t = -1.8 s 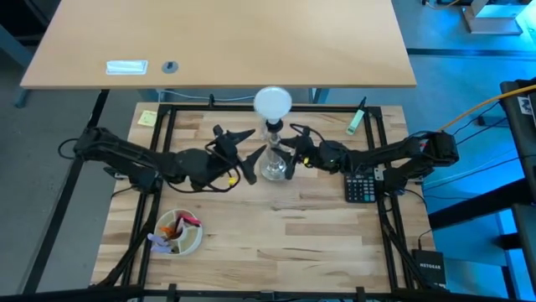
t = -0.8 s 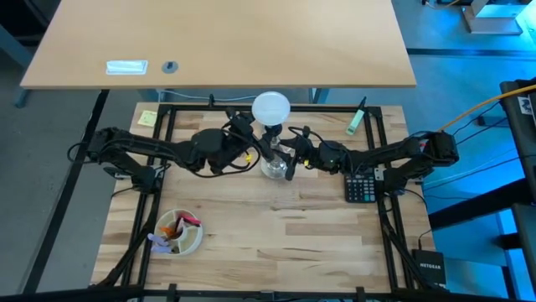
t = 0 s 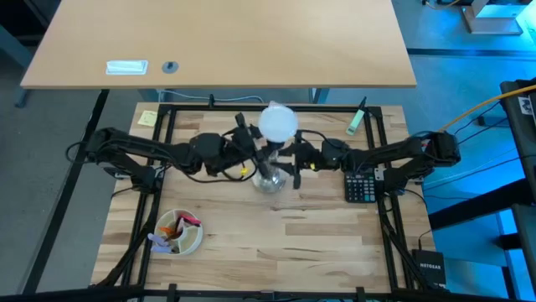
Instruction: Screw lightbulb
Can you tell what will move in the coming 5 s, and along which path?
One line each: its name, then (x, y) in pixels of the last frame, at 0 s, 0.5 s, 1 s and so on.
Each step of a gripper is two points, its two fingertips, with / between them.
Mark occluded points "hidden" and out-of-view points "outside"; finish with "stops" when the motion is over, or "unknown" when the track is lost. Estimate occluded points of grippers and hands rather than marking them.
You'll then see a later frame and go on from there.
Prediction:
white globe lightbulb: (278, 125) (275, 159) (268, 169) (273, 164) (270, 152) (261, 125) (261, 99) (259, 96) (258, 99) (260, 118) (262, 140)
glass and chrome lamp base: (271, 168) (283, 199) (285, 199) (280, 194) (277, 185) (274, 162) (275, 143) (274, 141) (273, 142) (274, 156) (276, 173)
robot's left gripper: (280, 127)/(284, 135) (287, 165)/(285, 175) (285, 174)/(281, 183) (282, 155)/(277, 178) (264, 157)/(260, 180) (249, 126)/(258, 146) (250, 118)/(264, 135) (252, 105)/(269, 119) (255, 97)/(273, 110) (264, 103)/(271, 110) (270, 125)/(275, 134)
robot's right gripper: (270, 164)/(270, 156) (283, 195)/(278, 188) (284, 196)/(279, 190) (280, 191)/(275, 184) (275, 182)/(272, 175) (270, 148)/(271, 141) (272, 136)/(275, 129) (270, 134)/(273, 128) (270, 134)/(273, 127) (269, 135)/(272, 129) (269, 162)/(268, 154)

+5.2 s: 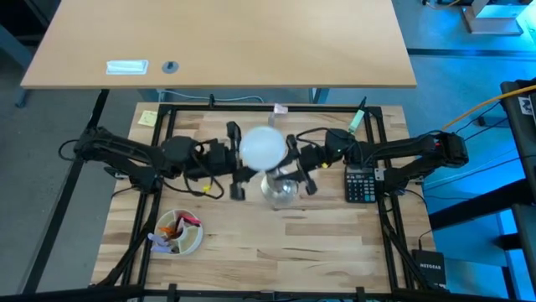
white globe lightbulb: (263, 149) (262, 184) (276, 165) (267, 156) (265, 154) (265, 154) (268, 151) (278, 134) (275, 110) (273, 99) (267, 102)
glass and chrome lamp base: (276, 180) (287, 202) (259, 184) (261, 185) (261, 185) (261, 185) (263, 182) (270, 166) (276, 148) (279, 141) (276, 142)
robot's left gripper: (275, 147)/(276, 158) (274, 181)/(270, 192) (281, 159)/(278, 176) (279, 156)/(278, 172) (279, 155)/(278, 171) (279, 155)/(278, 171) (279, 153)/(278, 169) (269, 134)/(272, 156) (257, 122)/(271, 140) (264, 110)/(279, 125) (264, 99)/(280, 113)
robot's right gripper: (276, 180)/(272, 172) (287, 191)/(282, 184) (276, 181)/(274, 178) (277, 185)/(272, 174) (274, 182)/(271, 168) (257, 187)/(254, 174) (256, 184)/(254, 175) (264, 164)/(264, 155) (271, 137)/(276, 129) (272, 132)/(277, 124) (268, 136)/(273, 129)

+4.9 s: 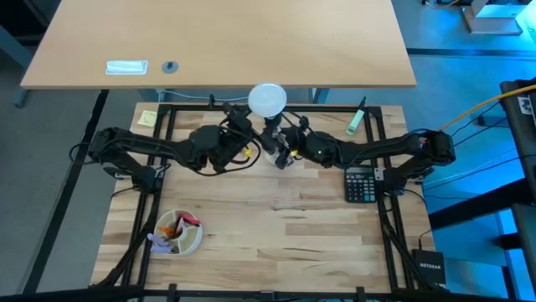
white globe lightbulb: (267, 102) (265, 102) (264, 107) (262, 142) (266, 158) (274, 149) (262, 106) (257, 105) (257, 104) (258, 105) (259, 119)
glass and chrome lamp base: (276, 142) (276, 142) (274, 148) (281, 174) (284, 187) (279, 183) (280, 151) (279, 148) (279, 148) (279, 148) (280, 158)
robot's left gripper: (263, 100)/(279, 115) (264, 97)/(278, 110) (270, 104)/(277, 111) (280, 140)/(282, 151) (280, 173)/(276, 184) (279, 148)/(277, 172) (256, 123)/(266, 143) (254, 110)/(268, 124) (253, 102)/(268, 114) (259, 100)/(272, 111) (270, 112)/(276, 120)
robot's right gripper: (268, 135)/(273, 128) (268, 136)/(273, 128) (266, 139)/(271, 131) (273, 178)/(269, 169) (282, 195)/(276, 187) (272, 181)/(269, 172) (270, 142)/(274, 134) (269, 140)/(273, 132) (269, 139)/(273, 131) (269, 138)/(273, 131) (266, 145)/(269, 137)

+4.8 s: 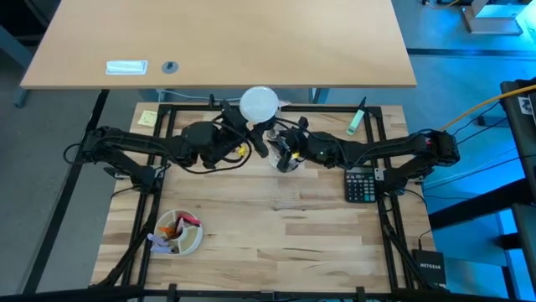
white globe lightbulb: (260, 106) (259, 140) (255, 170) (265, 155) (269, 130) (258, 111) (259, 112) (256, 111) (255, 114) (259, 132) (264, 149)
glass and chrome lamp base: (279, 148) (280, 173) (284, 191) (276, 185) (274, 164) (282, 145) (283, 145) (283, 145) (282, 147) (283, 158) (284, 169)
robot's left gripper: (266, 105)/(272, 112) (275, 133)/(278, 143) (276, 175)/(272, 186) (277, 159)/(273, 179) (258, 132)/(262, 152) (255, 125)/(263, 143) (256, 116)/(271, 130) (257, 101)/(274, 113) (268, 108)/(275, 114) (280, 135)/(284, 144) (286, 167)/(284, 178)
robot's right gripper: (268, 140)/(272, 132) (265, 169)/(264, 160) (277, 196)/(271, 188) (270, 186)/(266, 177) (267, 160)/(267, 151) (273, 140)/(277, 131) (274, 138)/(278, 130) (274, 138)/(278, 130) (273, 141)/(276, 132) (272, 167)/(271, 158) (279, 186)/(275, 177)

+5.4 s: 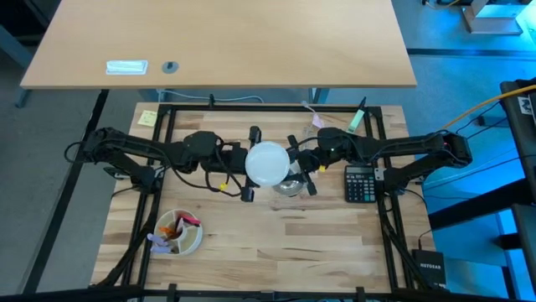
white globe lightbulb: (267, 164) (262, 156) (258, 150) (250, 147) (245, 145) (253, 140) (261, 136) stops
glass and chrome lamp base: (285, 177) (283, 173) (280, 170) (269, 173) (259, 178) (261, 177) stops
robot's left gripper: (288, 159)/(286, 173) (278, 149)/(278, 172) (253, 143)/(254, 164) (256, 157)/(257, 175) (255, 157)/(256, 175) (255, 157)/(257, 174) (255, 157)/(256, 174) (254, 162)/(257, 178) (267, 160)/(270, 176) stops
robot's right gripper: (277, 181)/(273, 172) (274, 171)/(272, 162) (273, 171)/(272, 162) (259, 172)/(259, 163) (250, 176)/(250, 168) (251, 178)/(251, 165) (255, 175)/(255, 156) (278, 171)/(278, 151) (286, 169)/(286, 149) stops

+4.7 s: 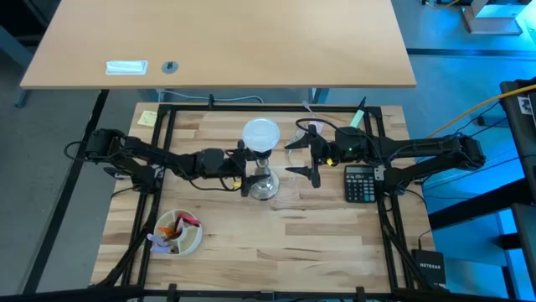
white globe lightbulb: (261, 136) (261, 136) (262, 134) (256, 136) (253, 140) (259, 160) (262, 175) (259, 150) (259, 126) (258, 127) (263, 154)
glass and chrome lamp base: (263, 176) (263, 176) (262, 168) (262, 168) (260, 171) (258, 186) (256, 197) (257, 183) (256, 170) (255, 170) (255, 184)
robot's left gripper: (267, 159)/(269, 175) (267, 163)/(268, 169) (264, 154)/(267, 161) (265, 154)/(269, 161) (265, 156)/(268, 163) (265, 177)/(265, 185) (262, 201)/(259, 209) (264, 171)/(265, 179) (258, 155)/(261, 162) (257, 153)/(260, 160) (264, 178)/(265, 186)
robot's right gripper: (286, 168)/(285, 149) (282, 162)/(283, 143) (256, 156)/(264, 135) (249, 145)/(259, 128) (250, 147)/(255, 137) (255, 171)/(255, 159) (269, 199)/(262, 187) (269, 168)/(270, 144) (252, 144)/(263, 126) (248, 132)/(257, 120) (254, 167)/(254, 154)

